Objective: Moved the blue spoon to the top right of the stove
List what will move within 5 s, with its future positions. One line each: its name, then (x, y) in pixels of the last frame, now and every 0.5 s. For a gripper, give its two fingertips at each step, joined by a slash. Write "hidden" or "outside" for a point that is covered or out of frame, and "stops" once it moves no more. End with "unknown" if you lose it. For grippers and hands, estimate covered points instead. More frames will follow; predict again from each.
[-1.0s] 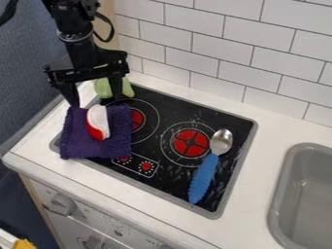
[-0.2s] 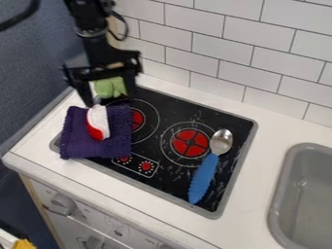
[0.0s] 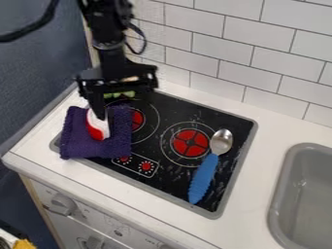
blue-handled spoon: (210, 166) (210, 166) (210, 166) (210, 166) (210, 166) (205, 152) (209, 119) (210, 109) (204, 112) (208, 112) (211, 112)
black robot gripper: (101, 120)/(145, 111) (122, 160)/(169, 158) (148, 181)/(198, 190) (171, 184)/(215, 193) (186, 181)/(217, 188) (190, 165)/(216, 168) (202, 132)/(224, 127) (211, 121)/(228, 113) (209, 125)/(223, 114) (210, 125)/(225, 114) (211, 125)/(226, 114)

